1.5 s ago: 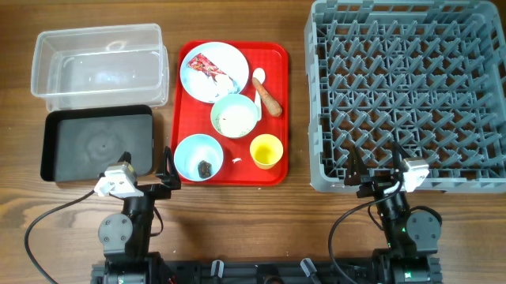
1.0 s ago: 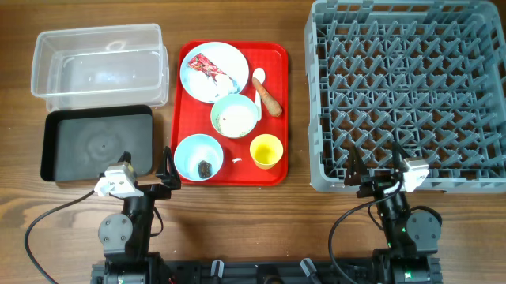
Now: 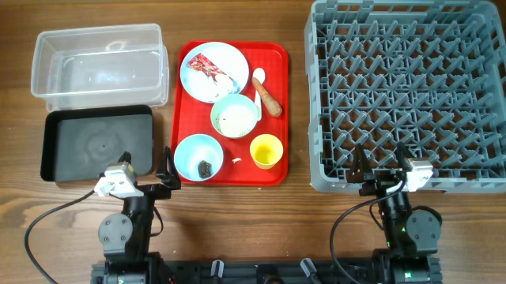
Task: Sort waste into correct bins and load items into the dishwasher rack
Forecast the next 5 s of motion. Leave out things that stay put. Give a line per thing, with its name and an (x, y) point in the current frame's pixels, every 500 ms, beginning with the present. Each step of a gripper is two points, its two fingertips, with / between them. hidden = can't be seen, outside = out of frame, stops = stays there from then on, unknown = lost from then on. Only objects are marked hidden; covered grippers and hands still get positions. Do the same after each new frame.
crumpled white napkin: (215, 85) (215, 85) (215, 85) (215, 85) (215, 85) (215, 86) (213, 88) (209, 80) (204, 71) (151, 62) (128, 76)
red wrapper: (207, 68) (207, 68) (207, 68) (207, 68) (207, 68) (207, 68) hidden hidden (223, 69) stops
robot's left gripper: (129, 152)/(166, 148) (136, 149)/(174, 149) (135, 128)/(176, 133) (139, 51)/(180, 43) (193, 59)/(230, 54) (198, 85)/(231, 73) (204, 92)/(232, 82) (219, 86)/(219, 86) (211, 56)/(211, 56) (125, 43)/(125, 42) (104, 69)/(135, 46)
robot's right gripper: (359, 144)/(398, 143) (361, 142)/(402, 138) (372, 134)/(419, 123) (364, 96)/(409, 92) (350, 97)/(389, 100) (347, 101)/(385, 106) stops

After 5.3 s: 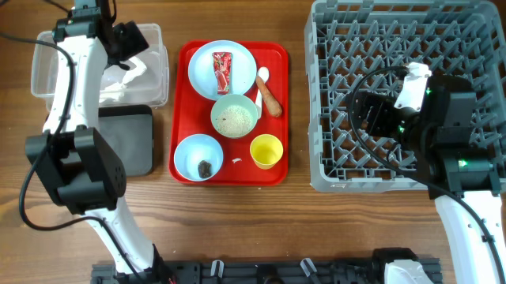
red wrapper: (222, 72) (222, 72) (222, 72) (220, 73) (203, 67) (134, 63) (119, 73) stops
robot's left gripper: (108, 62)/(143, 44) (191, 46)/(228, 47) (208, 71)/(238, 72) (225, 73)/(225, 73) (205, 61)/(205, 61) (111, 47)/(115, 44) (99, 69)/(129, 50) (96, 95)/(134, 74) (168, 120)/(200, 113) (205, 153)/(226, 153) (212, 163)/(223, 163)

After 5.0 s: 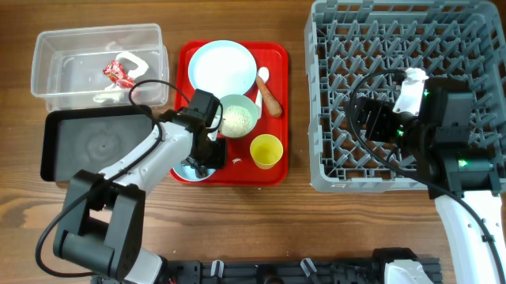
light blue bowl: (195, 158) (194, 159) (159, 146) (130, 134) (112, 122) (110, 111) (167, 128) (195, 146) (202, 152) stops
brown food scrap: (202, 170) (200, 170) (163, 154) (131, 142) (114, 142) (113, 150) hidden (111, 148) (111, 148) hidden hidden
robot's left gripper: (212, 163)/(223, 163) (217, 163)/(217, 163) (198, 135)/(198, 135) (136, 117)/(137, 117) (107, 109)/(107, 109) (96, 100)/(96, 100) (190, 119)/(190, 119) (218, 150)/(220, 150) (211, 137)/(235, 140) (232, 102)/(254, 107) (243, 118)/(262, 123)

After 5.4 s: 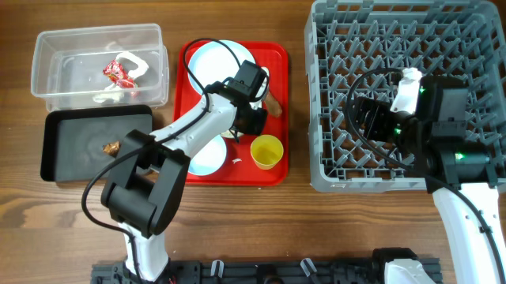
pale green bowl: (234, 116) (232, 113) (193, 114) (139, 124) (116, 126) (111, 119) (109, 116) (110, 118) (144, 107) (224, 103) (223, 116)
white rice: (234, 121) (232, 119) (192, 119) (135, 131) (114, 139) stops
robot's left gripper: (252, 125)/(254, 125) (251, 121)/(251, 121) (229, 99)/(229, 99) (144, 110)/(145, 110) (118, 110)/(119, 109) (108, 105)/(108, 105) (98, 106)/(98, 106) (100, 108)/(100, 108) (135, 91)/(135, 91) (253, 103)/(253, 103) (245, 119)/(245, 119)

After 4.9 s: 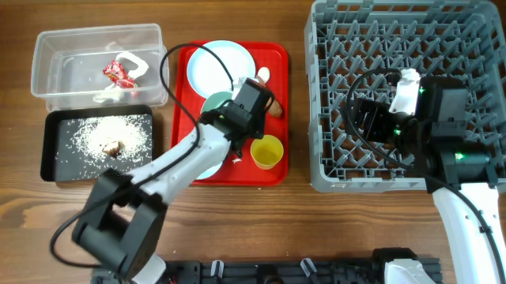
yellow cup: (266, 151) (266, 151) (266, 151) (266, 151) (273, 151) (264, 104) (261, 96) (258, 98) (273, 98) (299, 99) (326, 100)
robot's left gripper: (247, 117)/(247, 117) (236, 117)/(251, 119) (251, 109)/(272, 113) (250, 146)/(264, 150) (261, 148)/(262, 148) (250, 96)/(250, 96) (253, 98)/(253, 98) (253, 98)/(253, 98) (253, 98)/(253, 98) (256, 100)/(255, 99) (252, 98)/(255, 96)
robot's right gripper: (342, 108)/(379, 114) (342, 108)/(379, 115) (342, 109)/(379, 115) (342, 109)/(379, 115) (336, 106)/(371, 110) (303, 107)/(326, 92) (271, 113)/(278, 88) (269, 112)/(270, 90) (264, 110)/(266, 91) (277, 103)/(280, 87) (333, 94)/(343, 94)

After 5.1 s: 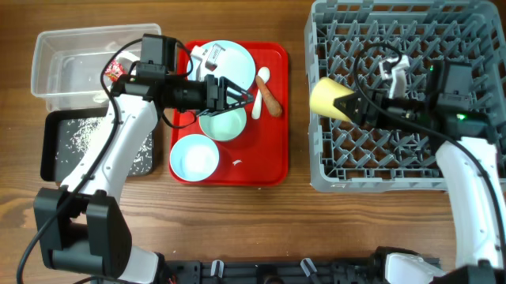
yellow cup: (331, 100) (356, 126) (380, 151) (369, 159) (366, 159) (367, 161) stops
robot's left gripper: (245, 101)/(252, 98) (206, 107)/(222, 104) (201, 107)/(217, 104) (200, 107)/(216, 104) (200, 107)/(216, 104) (200, 106)/(218, 103) (237, 71)/(261, 72) (256, 84)/(283, 83) (261, 88)/(287, 86) (263, 96)/(282, 90) (269, 99)/(275, 97)
robot's right gripper: (337, 103)/(351, 105) (380, 125)/(406, 134) (373, 142)/(399, 149) (362, 149)/(387, 155) (358, 143)/(388, 150) (363, 107)/(394, 113) (359, 95)/(393, 101) stops

